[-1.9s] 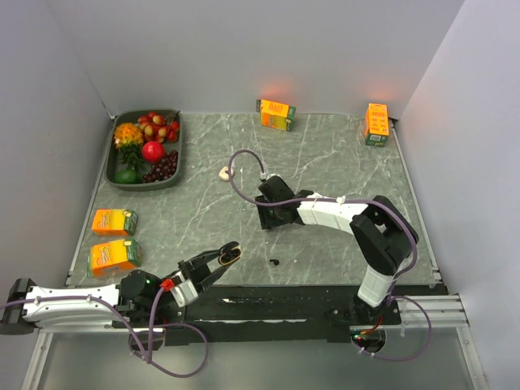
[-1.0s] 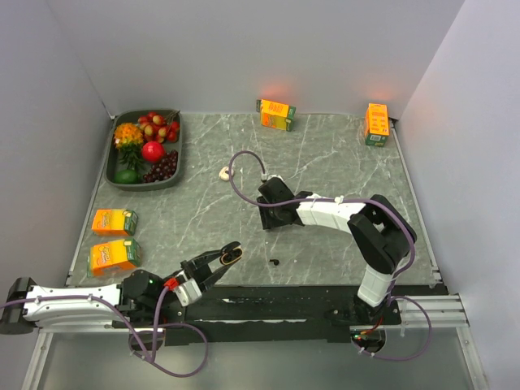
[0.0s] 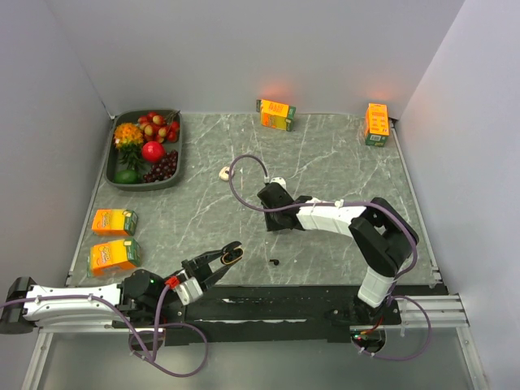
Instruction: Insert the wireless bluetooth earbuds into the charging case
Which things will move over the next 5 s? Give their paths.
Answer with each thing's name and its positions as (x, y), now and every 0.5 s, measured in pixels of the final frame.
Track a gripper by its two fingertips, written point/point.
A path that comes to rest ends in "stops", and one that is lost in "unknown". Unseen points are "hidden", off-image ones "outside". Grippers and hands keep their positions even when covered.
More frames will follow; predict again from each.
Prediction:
black earbud: hidden hidden (271, 207) (275, 227) hidden hidden (279, 216) stops
robot's right gripper: (270, 226)/(275, 225) (275, 224)/(275, 224) (275, 205)/(275, 205) (281, 245)/(281, 245) (285, 239)/(285, 239) (271, 222)/(277, 215) (280, 204)/(295, 200) (276, 198)/(291, 210) (279, 213)/(287, 221) (282, 214)/(286, 218) (285, 213)/(288, 216)

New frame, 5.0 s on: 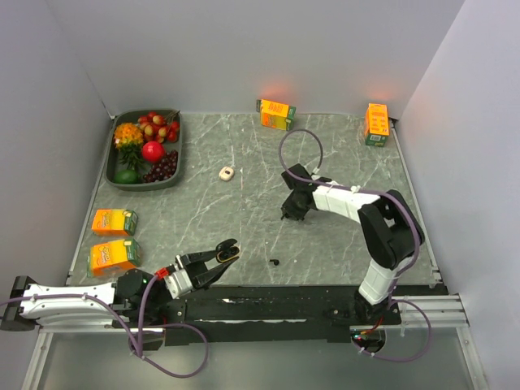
black charging case: (227, 251) (233, 247) (231, 237) (229, 233) (227, 233) (228, 234) (229, 235) stops
black earbud: (283, 217) (285, 190) (281, 215) (269, 226) (250, 223) (241, 223) (240, 225) (240, 227) stops
robot's left gripper: (234, 247)/(238, 256) (238, 243)/(242, 251) (241, 233)/(247, 241) (238, 229)/(243, 238) (237, 230)/(242, 238) (238, 233)/(243, 241) stops
robot's right gripper: (286, 213)/(289, 215) (286, 180)/(290, 179) (275, 214)/(278, 210) (270, 226)/(271, 221) (243, 230)/(245, 224) (233, 225)/(235, 219) (234, 227)/(236, 221) (236, 230)/(239, 224) (237, 232)/(239, 226) (237, 234)/(242, 224) (238, 237)/(246, 220)

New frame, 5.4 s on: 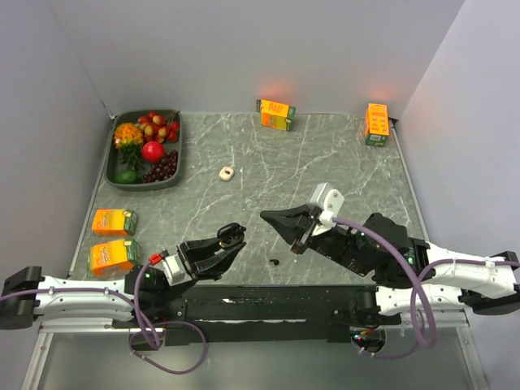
robot's right gripper: (257, 213)/(257, 213) (244, 225)/(244, 225) (246, 225)/(246, 225) (246, 228)/(246, 228) (244, 232)/(244, 232) (247, 228)/(254, 218) (245, 231)/(253, 219) (253, 211)/(263, 201) (242, 220)/(252, 208) (242, 225)/(251, 213) (244, 229)/(253, 216)

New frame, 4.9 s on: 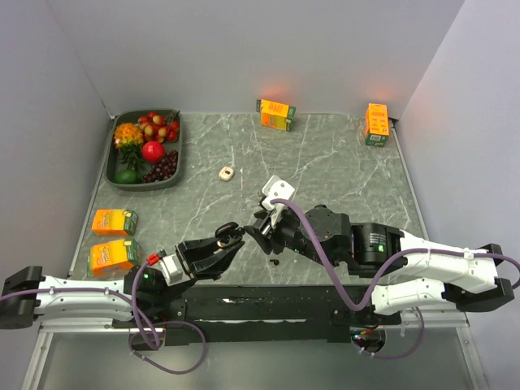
black charging case: (230, 235) (230, 234) (231, 234) (231, 233) (232, 232) (235, 232) (238, 230) (243, 227) stops
robot's left gripper: (238, 232)/(243, 241) (239, 232)/(244, 240) (239, 232)/(244, 241) (241, 231)/(246, 239) (241, 230)/(246, 238) (244, 231)/(249, 238) (244, 228)/(250, 236) (251, 223)/(257, 230) (253, 220)/(260, 226) (252, 220)/(259, 227) (249, 219)/(255, 226)
robot's right gripper: (244, 228)/(253, 215) (237, 241)/(246, 227) (244, 227)/(258, 208) (240, 233)/(251, 219) (241, 229)/(251, 219) (243, 230)/(247, 225) (245, 227)/(247, 224) (252, 223)/(255, 222) (252, 222)/(255, 222) (241, 233)/(250, 231) (244, 231)/(254, 229)

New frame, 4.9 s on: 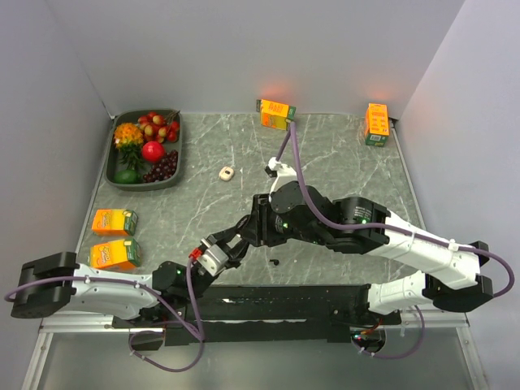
black charging case: (245, 227) (241, 224) (238, 223) (236, 222) (235, 222) (235, 222) hidden hidden hidden hidden (242, 221)
robot's left gripper: (251, 220)/(258, 227) (247, 218)/(254, 225) (246, 218)/(253, 224) (243, 216)/(249, 222) (242, 213)/(249, 219) (245, 215)/(252, 221) stops
robot's right gripper: (242, 233)/(251, 231) (247, 222)/(257, 219) (240, 222)/(261, 210) (247, 235)/(267, 219) (240, 226)/(258, 210) (231, 223)/(245, 209) (235, 224)/(248, 212) (235, 226)/(245, 215) (239, 222)/(243, 218) (240, 221)/(244, 217) (250, 208)/(254, 205)

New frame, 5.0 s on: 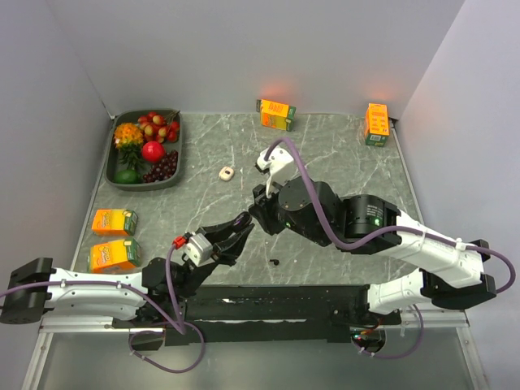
black charging case: (242, 221) (246, 219) (249, 217) (251, 217) (253, 218) (242, 217) (230, 216) (227, 224) (231, 234) (233, 237) (240, 238)
robot's left gripper: (247, 217)/(253, 223) (244, 213)/(250, 218) (251, 215)/(257, 220) (252, 217)/(258, 222) (252, 217)/(259, 223) (252, 217)/(258, 222) (234, 215)/(241, 219) (233, 226)/(239, 230) (239, 239)/(243, 244) (237, 239)/(242, 244) (246, 242)/(251, 247)
robot's right gripper: (251, 208)/(255, 205) (253, 218)/(257, 215) (245, 222)/(249, 219) (246, 220)/(248, 218) (251, 220)/(252, 219) (253, 222)/(253, 222) (277, 226)/(278, 225) (271, 237)/(271, 237) (271, 247)/(278, 244) (273, 230)/(283, 227) (254, 232)/(254, 232)

